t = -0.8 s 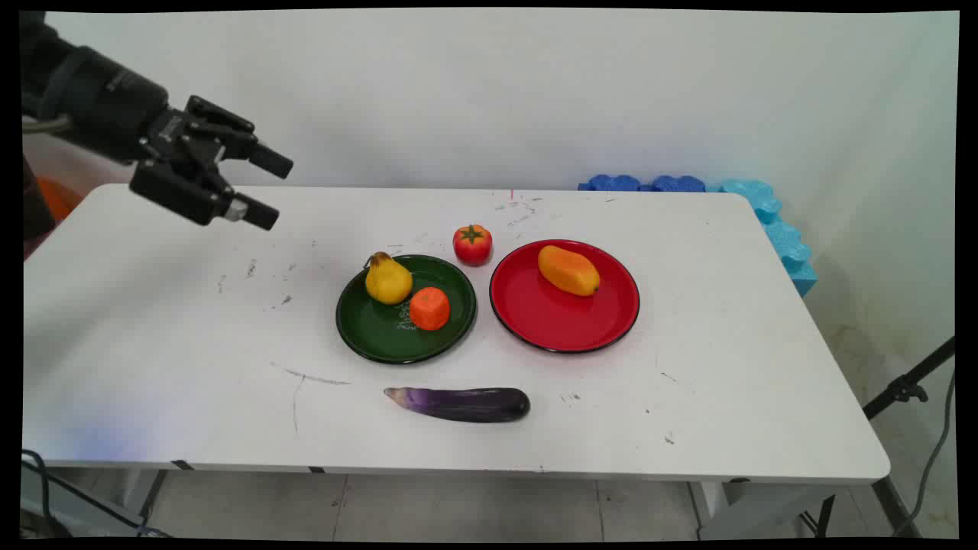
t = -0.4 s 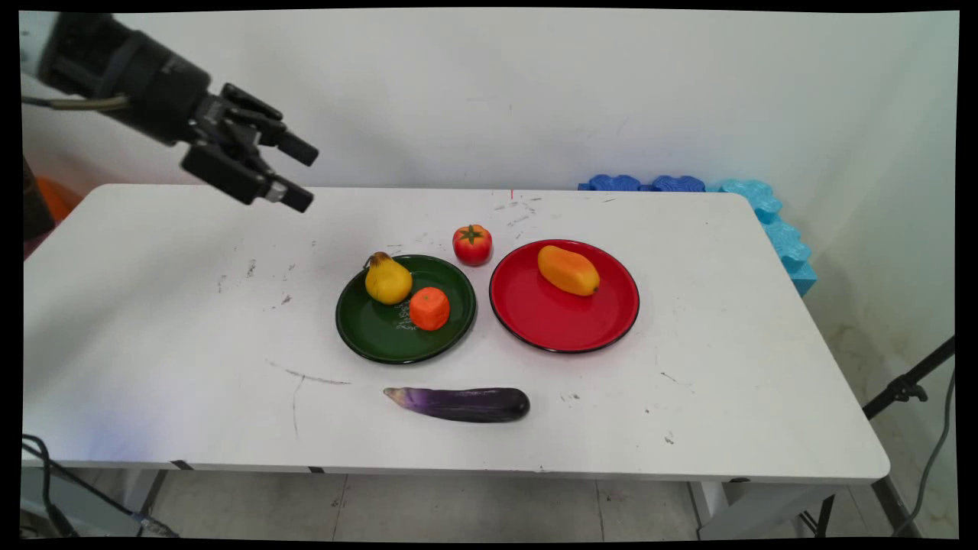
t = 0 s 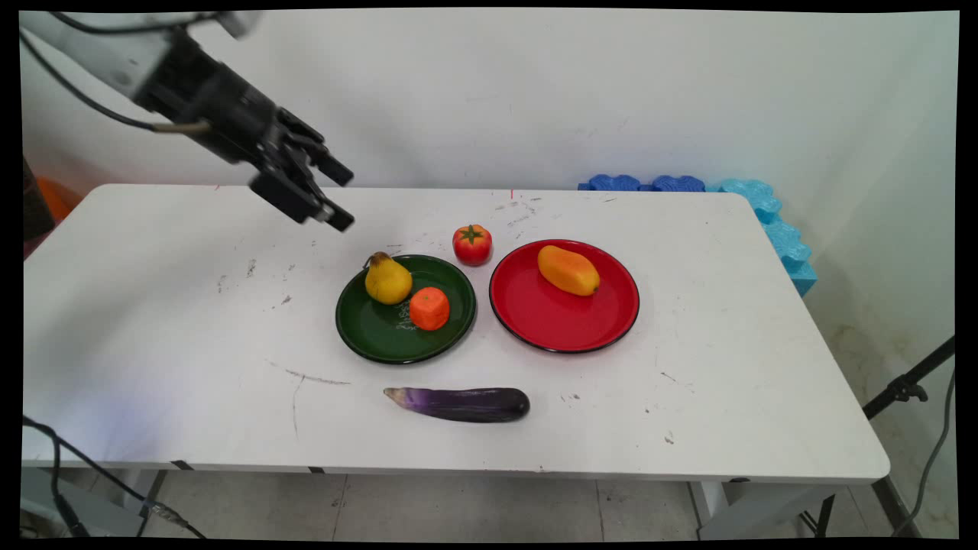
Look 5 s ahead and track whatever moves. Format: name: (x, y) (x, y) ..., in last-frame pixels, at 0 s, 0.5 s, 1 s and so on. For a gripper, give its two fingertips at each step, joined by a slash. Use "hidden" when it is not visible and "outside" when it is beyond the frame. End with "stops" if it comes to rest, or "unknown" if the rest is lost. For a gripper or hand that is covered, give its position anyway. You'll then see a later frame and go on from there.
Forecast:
orange fruit: (429, 309) (429, 309) (429, 309) (429, 309) (429, 309) (429, 309) (428, 310) (430, 295) (435, 276) (448, 280) (467, 313)
black robot gripper: (350, 223)/(350, 179) (380, 270)/(384, 224) (402, 304)/(410, 254) (410, 309)/(420, 262) (415, 317)/(427, 271) (418, 324)/(430, 281) (423, 324)/(432, 291) (428, 308)/(436, 279) (434, 288)/(442, 259) (448, 293)/(454, 260) (470, 327)/(475, 294)

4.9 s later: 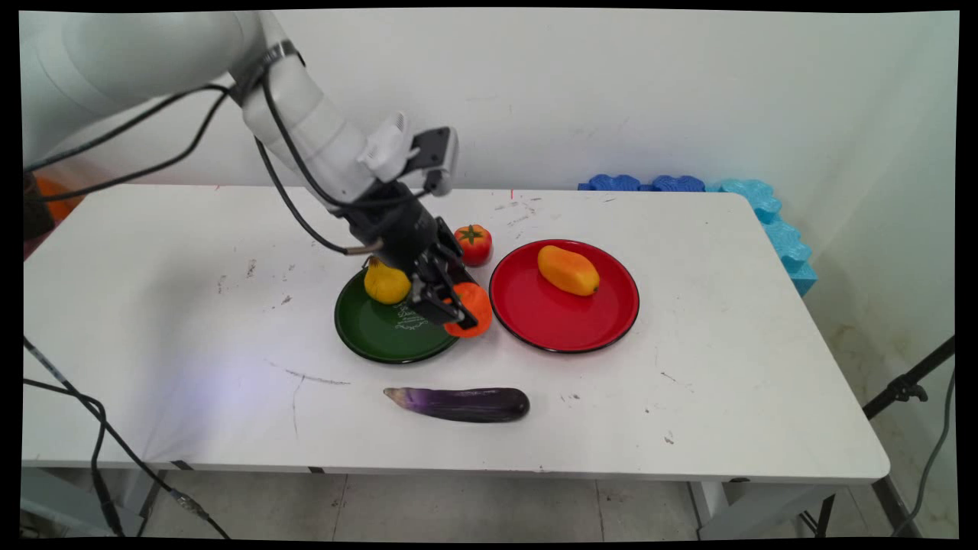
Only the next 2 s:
orange fruit: (466, 310) (475, 334) (477, 344) (478, 353) (480, 362)
black robot gripper: (469, 324)/(474, 290) (479, 348)/(481, 315) (482, 358)/(482, 325) (484, 367)/(483, 334) (486, 376)/(484, 344)

